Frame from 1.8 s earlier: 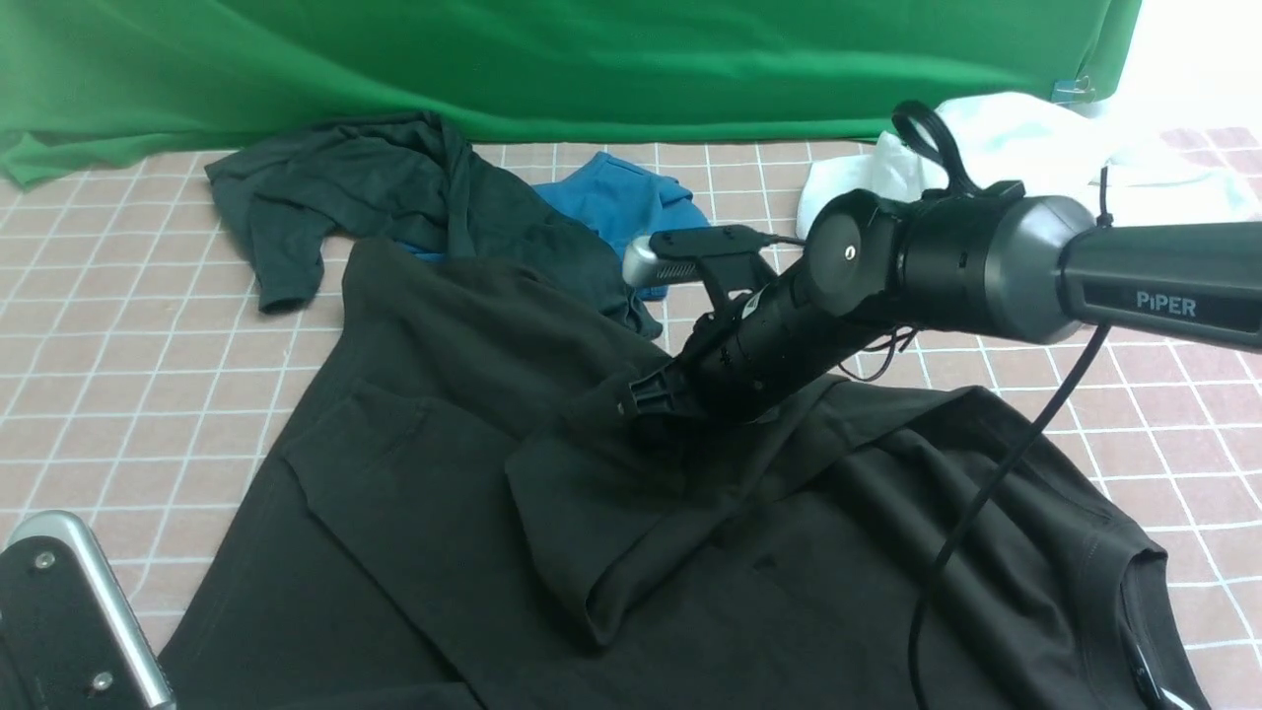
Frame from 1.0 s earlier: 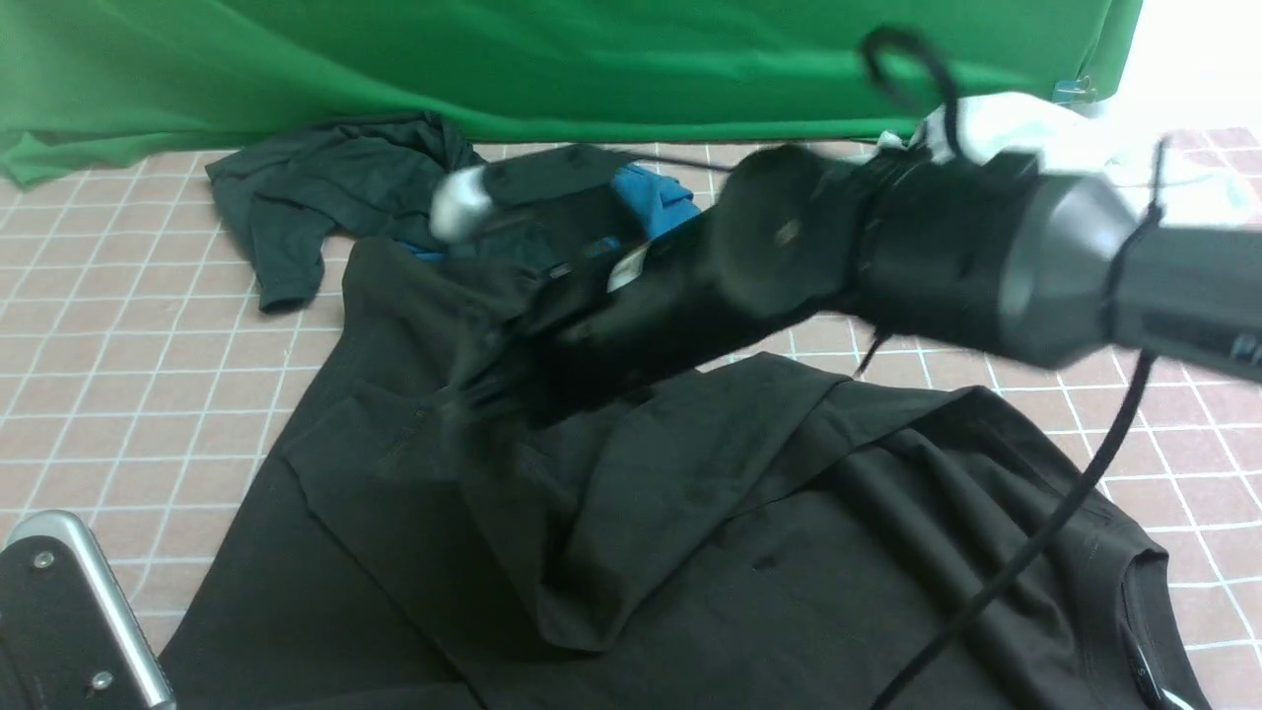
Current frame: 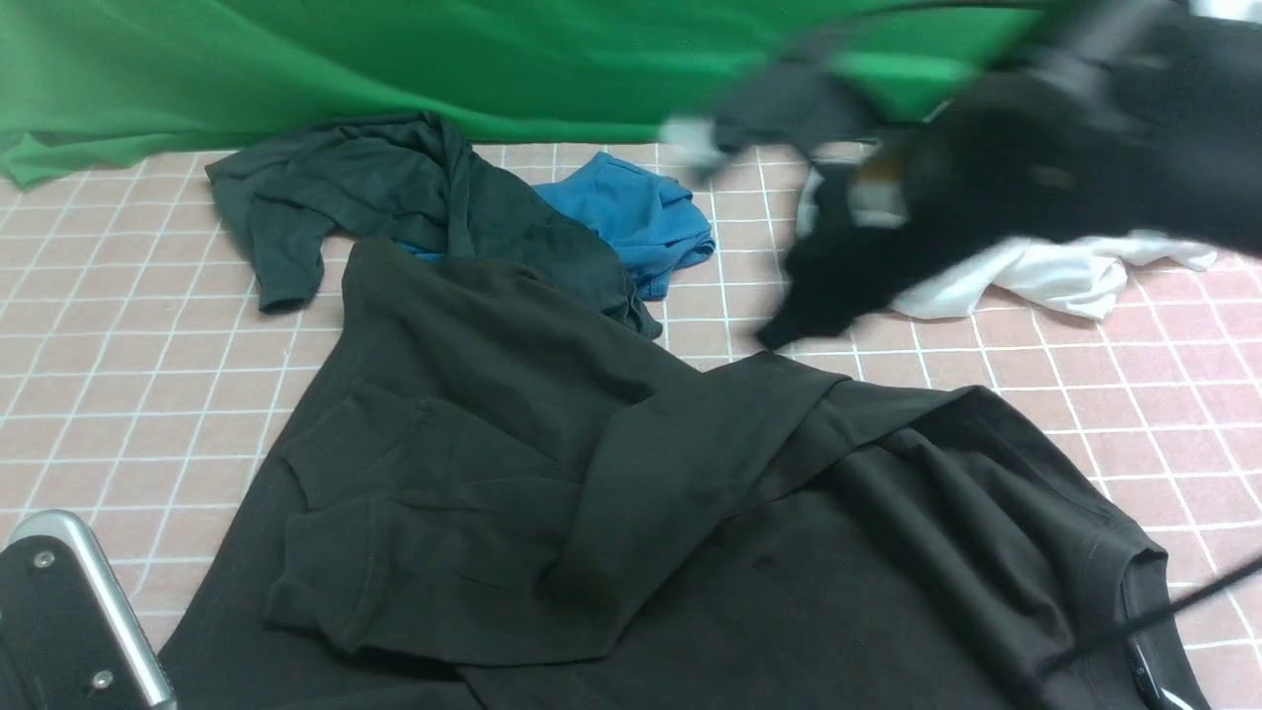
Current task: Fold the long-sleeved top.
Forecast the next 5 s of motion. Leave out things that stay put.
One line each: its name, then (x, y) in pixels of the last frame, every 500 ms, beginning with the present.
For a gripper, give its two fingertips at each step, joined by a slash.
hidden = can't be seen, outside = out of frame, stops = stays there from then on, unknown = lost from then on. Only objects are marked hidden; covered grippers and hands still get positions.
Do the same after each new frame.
black long-sleeved top: (661, 536) (661, 536) (661, 536) (661, 536) (668, 532) (682, 524) (695, 516) stops
robot's right gripper: (765, 314)/(797, 288) (986, 410)/(1053, 345) (972, 427)/(1017, 377) (939, 423)/(969, 385) (971, 345)/(975, 342) (1062, 307)/(1066, 305) (1083, 293)/(1088, 291) (1119, 330)/(1140, 324) (1167, 298)/(1235, 281) outside outside

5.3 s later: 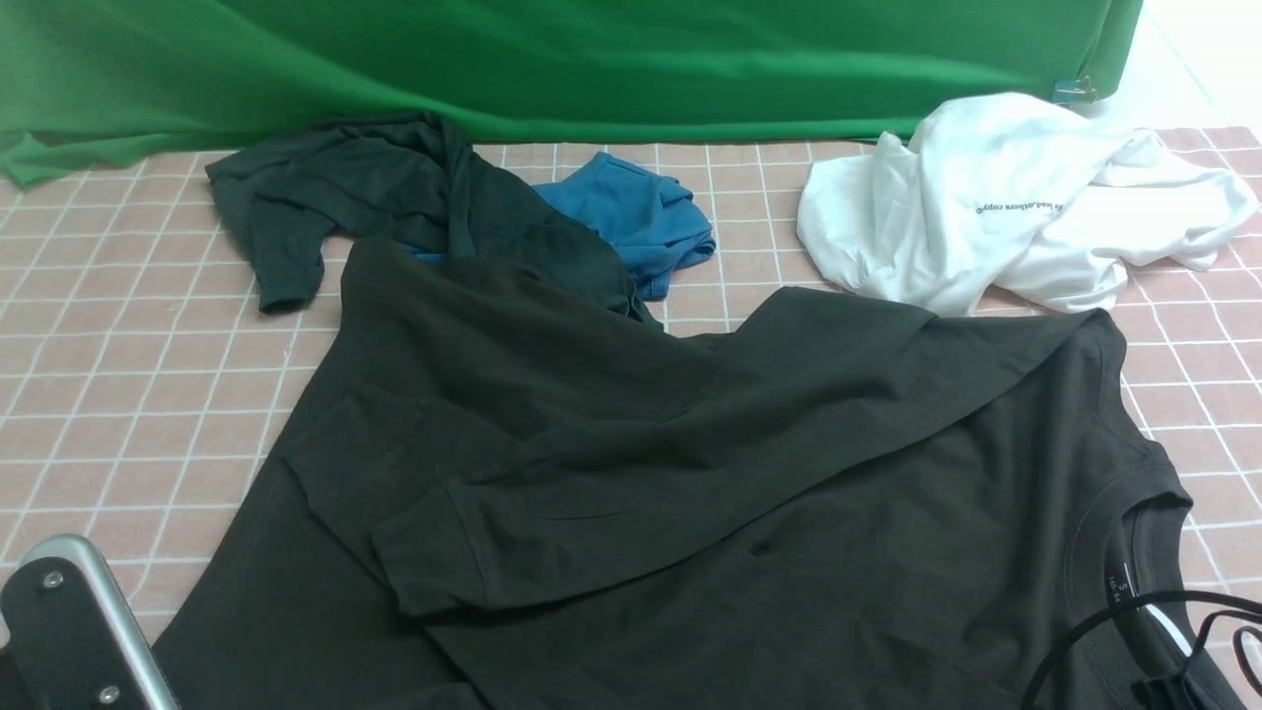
black long-sleeved top: (700, 513) (700, 513) (702, 516) (695, 530) (700, 521) (710, 468) (697, 430) (700, 433) stops
robot's left gripper: outside outside outside outside (157, 430)/(161, 437) (298, 219)/(300, 224) (386, 177)/(389, 182) (417, 110)/(442, 157) (391, 74)/(413, 87) (433, 362)/(435, 363) (432, 440)/(434, 442)
robot's right gripper: outside outside outside outside outside (1149, 442)/(1155, 438) (1131, 379)/(1136, 376) (1115, 368)/(1189, 334) (793, 399)/(796, 397) (774, 308)/(777, 306) (748, 412)/(750, 410)

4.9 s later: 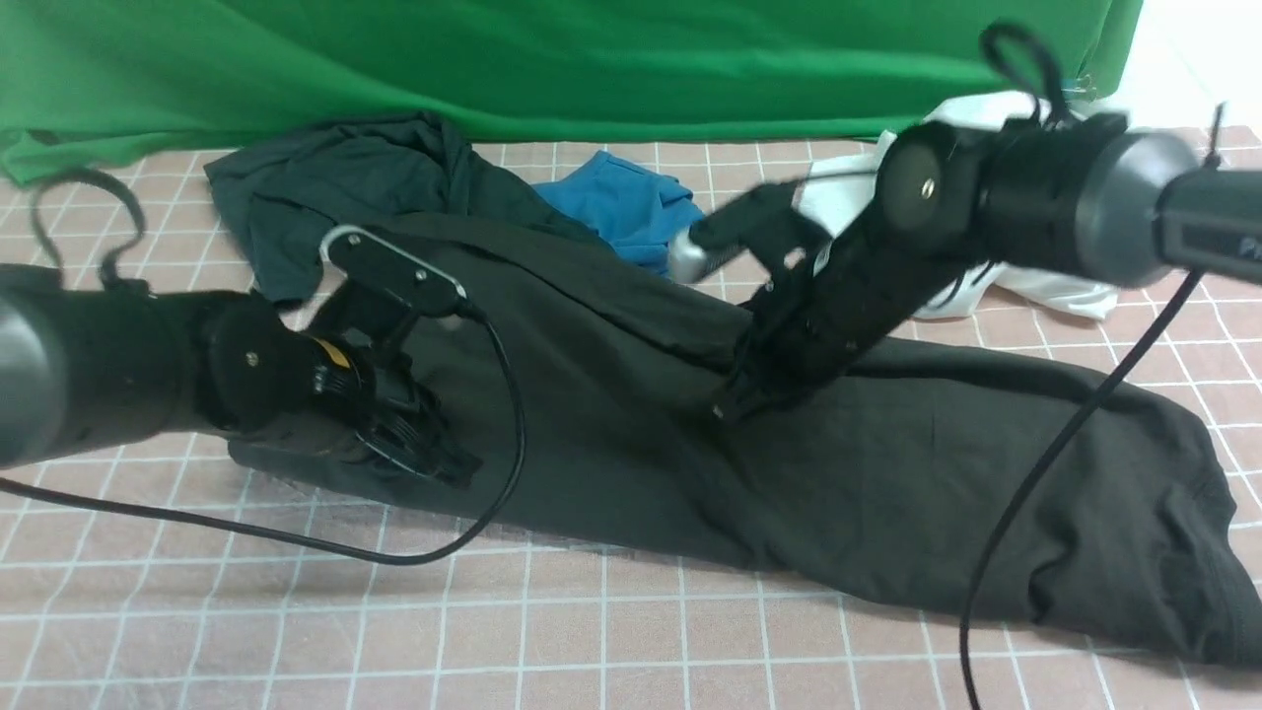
black long-sleeved top: (704, 438) (705, 435) (707, 430) (709, 425) (708, 418) (706, 414) (706, 414) (706, 414) (721, 419) (806, 439) (892, 438)
robot's left gripper: (431, 435)/(433, 436) (434, 447)/(436, 448) (430, 416)/(432, 418) (475, 261)/(478, 262) (565, 270)/(566, 272) (490, 90)/(492, 92) (552, 156)/(554, 158) (581, 228)/(583, 230) (561, 205)/(563, 207) (430, 78)/(432, 80) (421, 76)/(424, 79)
robot's right gripper: (746, 404)/(749, 402) (798, 337)/(800, 335) (1002, 260)/(1006, 258) (1102, 472)/(1194, 482) (1100, 466)/(1182, 477) (1131, 492)/(1229, 507) (1151, 500)/outside (1126, 533)/(1222, 562) (1102, 523)/(1115, 523) outside outside

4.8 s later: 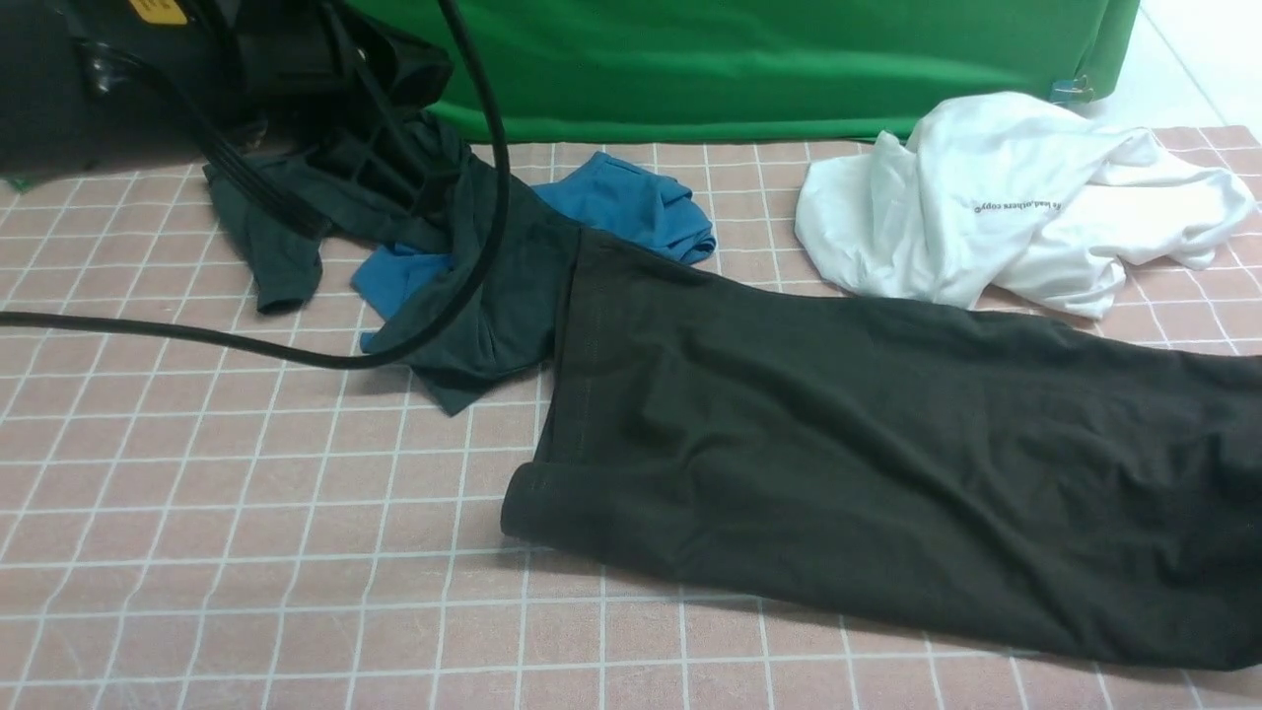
black long-sleeved top: (877, 456) (909, 417) (806, 406) (743, 424) (732, 439) (717, 442) (705, 443) (701, 439) (699, 435) (759, 392) (759, 394)
robot's left gripper: (428, 75)/(431, 78) (414, 84)/(417, 86) (378, 116)/(380, 119) (364, 114)/(367, 116) (369, 115)/(371, 117) (538, 216)/(540, 218) (634, 471)/(636, 473) (599, 263)/(602, 265) (410, 363)/(413, 366) (242, 466)/(245, 469) (204, 456)/(208, 460)
robot's right gripper: outside (1259, 107)/outside (872, 49)/(884, 51) (619, 202)/(631, 202) (550, 190)/(628, 210) (894, 268)/(906, 267) (901, 352)/(919, 350) (898, 378)/(978, 388) (884, 409)/(909, 411) (926, 283)/(940, 280) (968, 303)/(1000, 297)

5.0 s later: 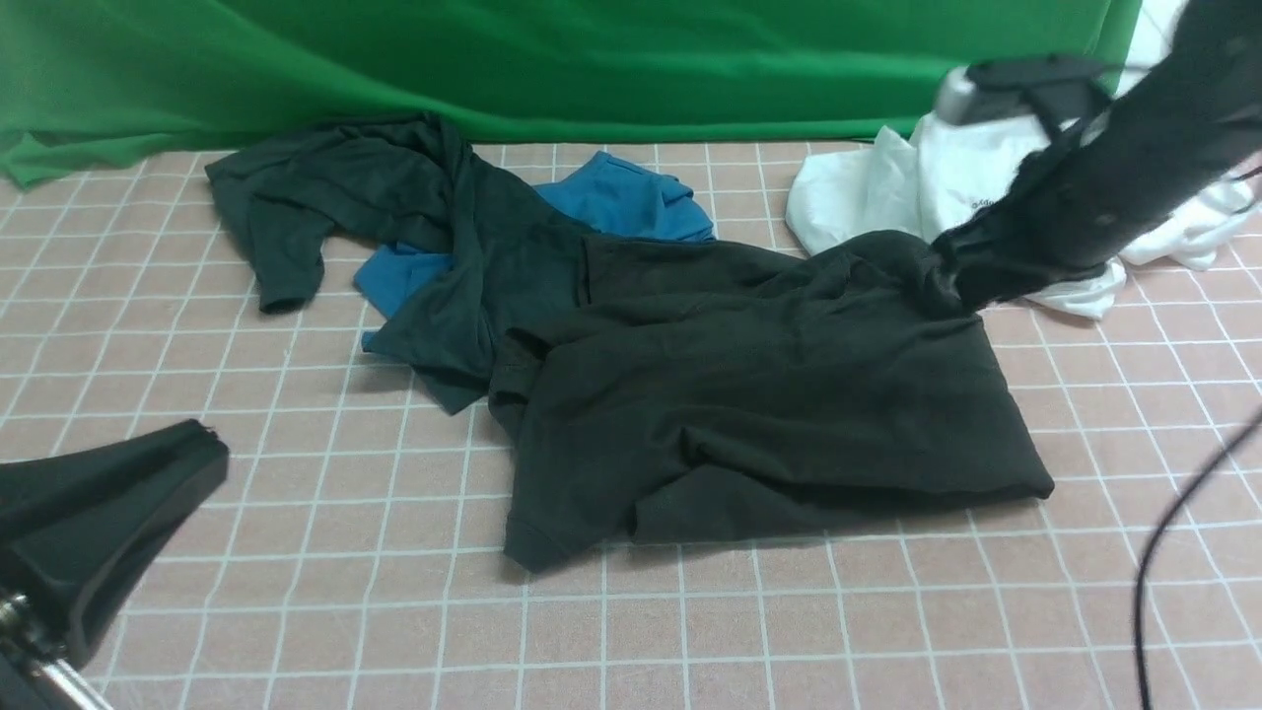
robot's left gripper: (204, 456)/(208, 460) (166, 446)/(170, 449) (166, 446)/(170, 449) (166, 446)/(170, 449) (165, 446)/(169, 449) (165, 445)/(169, 449) (165, 445)/(169, 449) (165, 445)/(169, 449) (112, 427)/(117, 430) (42, 573)/(46, 574) (69, 598)/(73, 599)
robot's right gripper: (968, 303)/(1000, 297) (1171, 430)/(1191, 429) (1222, 467)/(1246, 466) (1238, 424)/outside outside outside outside outside outside stops

